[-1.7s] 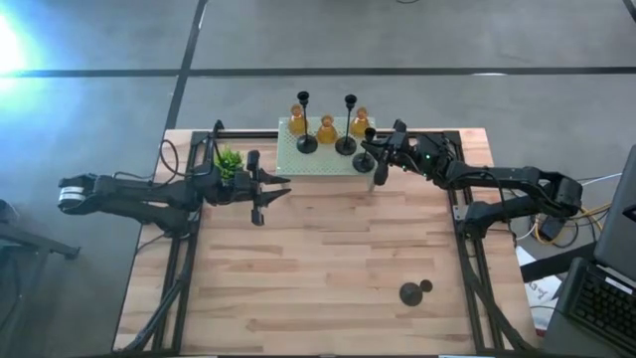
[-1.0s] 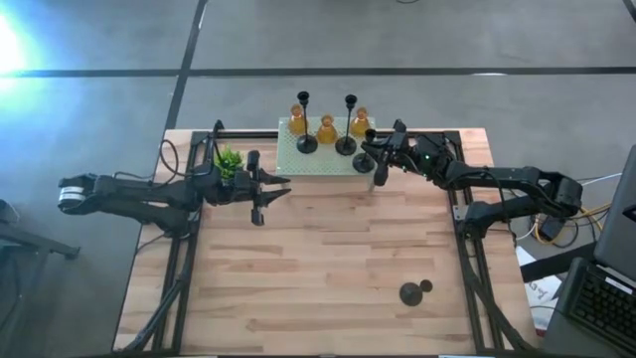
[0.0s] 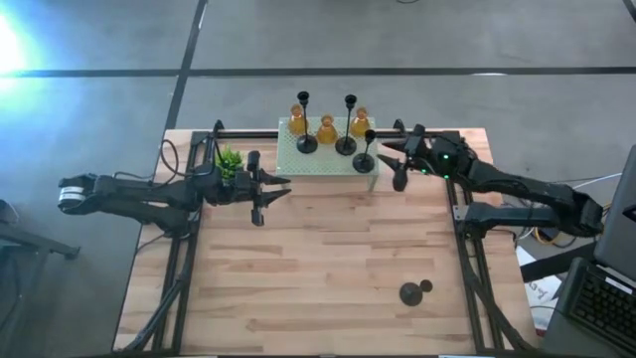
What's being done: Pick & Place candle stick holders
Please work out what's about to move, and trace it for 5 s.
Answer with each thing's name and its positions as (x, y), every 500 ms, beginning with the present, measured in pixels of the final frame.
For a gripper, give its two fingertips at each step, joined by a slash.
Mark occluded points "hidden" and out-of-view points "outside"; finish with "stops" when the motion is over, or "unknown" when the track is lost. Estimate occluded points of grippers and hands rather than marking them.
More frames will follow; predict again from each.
short black candlestick holder: (414, 291) (414, 291) (414, 291) (414, 291) (414, 291) (414, 291) (414, 291) (414, 291) (414, 291) (410, 287) (389, 268)
robot's right gripper: (377, 154)/(381, 144) (402, 203)/(401, 196) (406, 237)/(406, 236) (424, 255)/(425, 254) (429, 260)/(430, 258) (427, 275)/(430, 270) (427, 282)/(433, 275) (427, 285)/(431, 280) (425, 286)/(428, 283) (427, 286)/(427, 286) (406, 267)/(406, 267)

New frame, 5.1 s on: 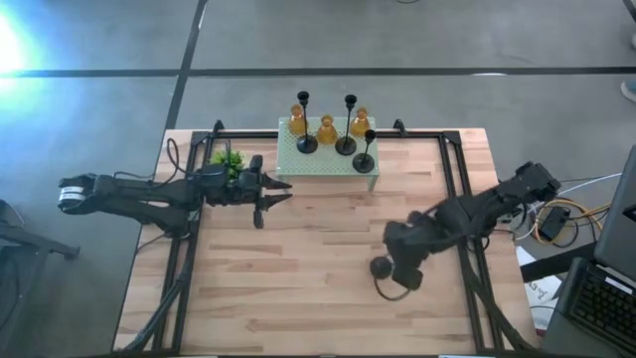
short black candlestick holder: (385, 264) (364, 248) (344, 233) (340, 230) (339, 230) (338, 229) (337, 228) (336, 227) (334, 221) (331, 214) (323, 201)
robot's left gripper: (292, 185)/(292, 193) (297, 202)/(296, 210) (322, 226)/(319, 233) (344, 227)/(341, 235) (353, 226)/(350, 234) (353, 226)/(350, 234) (350, 231)/(350, 232) (350, 232)/(349, 233) (347, 228)/(347, 229) (345, 221)/(345, 222) (331, 192)/(331, 193)
robot's right gripper: (401, 261)/(401, 261) (375, 236)/(375, 236) (360, 227)/(360, 226) (359, 225)/(359, 225) (358, 225)/(357, 225) (354, 225)/(354, 225) (353, 225)/(353, 225) (353, 226)/(352, 222) (373, 220)/(372, 209) (402, 181)/(405, 174) (400, 196)/(402, 192)

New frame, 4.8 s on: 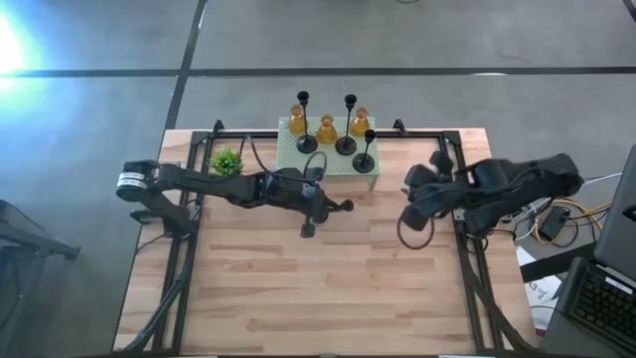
short black candlestick holder: (329, 210) (314, 188) (299, 165) (290, 152) stops
robot's left gripper: (342, 208)/(341, 210) (300, 155)/(301, 156) (288, 142)/(288, 143) (294, 139)/(295, 140) (294, 137)/(294, 138) (293, 137)/(294, 138) (294, 138)/(294, 139) (292, 138)/(296, 141) (290, 140)/(294, 144) (285, 143)/(289, 148) (275, 172)/(276, 185)

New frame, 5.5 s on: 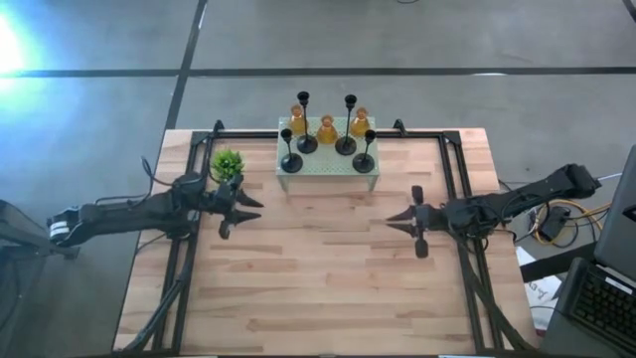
robot's left gripper: (263, 205)/(261, 214) (261, 218)/(261, 218) (261, 214)/(261, 214) (262, 210)/(262, 211) (261, 211)/(261, 212) (258, 206)/(258, 206) (248, 200)/(248, 201) (245, 224)/(245, 225) (252, 217)/(252, 218) stops
robot's right gripper: (387, 224)/(387, 221) (395, 230)/(395, 230) (398, 215)/(398, 215) (396, 207)/(396, 207) (396, 207)/(396, 207) (406, 204)/(406, 204) stops

